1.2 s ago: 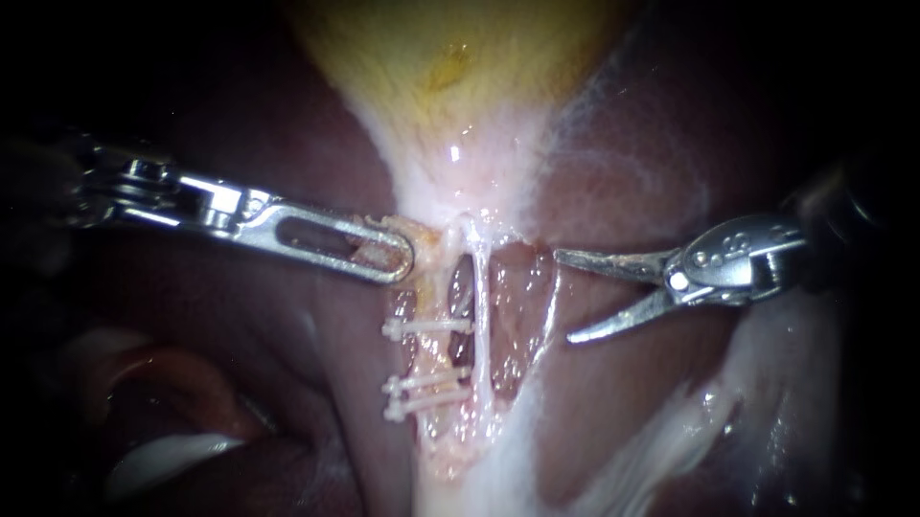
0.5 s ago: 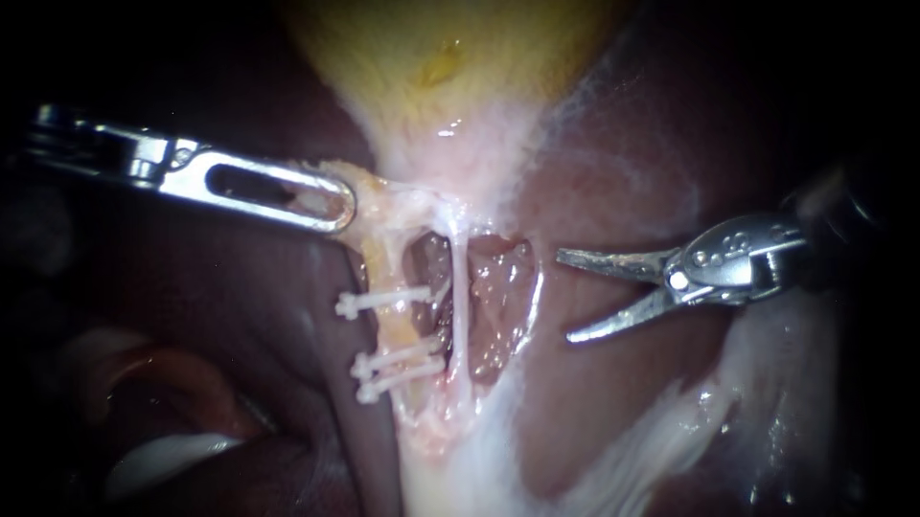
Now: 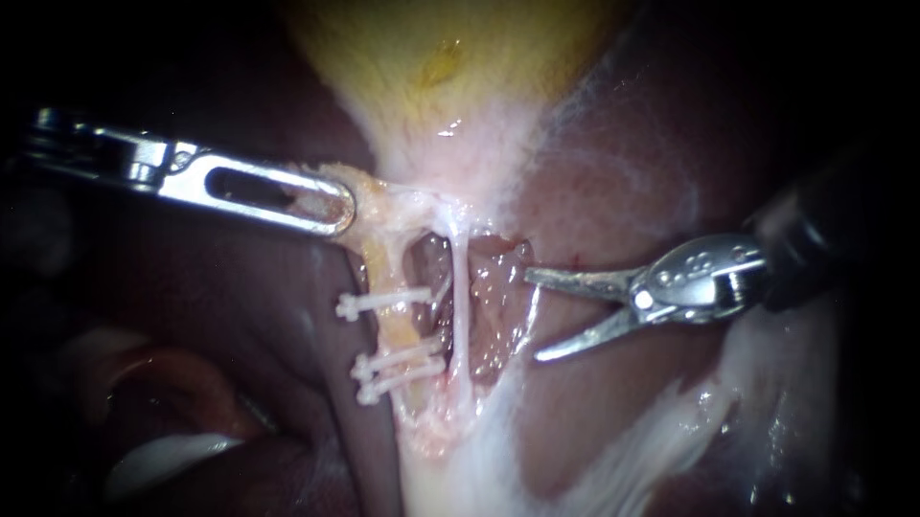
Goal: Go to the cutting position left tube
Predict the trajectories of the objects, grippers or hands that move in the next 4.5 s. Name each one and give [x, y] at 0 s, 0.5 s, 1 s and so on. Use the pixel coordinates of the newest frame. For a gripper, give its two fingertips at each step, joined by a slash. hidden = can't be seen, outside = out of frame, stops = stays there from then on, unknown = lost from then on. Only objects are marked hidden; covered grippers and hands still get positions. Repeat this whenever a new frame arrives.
left gripper: [354, 213]/[349, 203] [356, 215]/[352, 205] [359, 217]/[355, 207] [362, 220]/[358, 209] [365, 223]/[361, 213] [369, 225]/[365, 215] stops
right gripper: [525, 274]/[536, 356] [452, 299]/[455, 377] [418, 315]/[406, 384] [411, 322]/[374, 382] [401, 330]/[346, 378] [388, 330]/[328, 369] [394, 335]/[339, 369] [400, 325]/[345, 357] [389, 327]/[329, 364] [379, 330]/[316, 371]

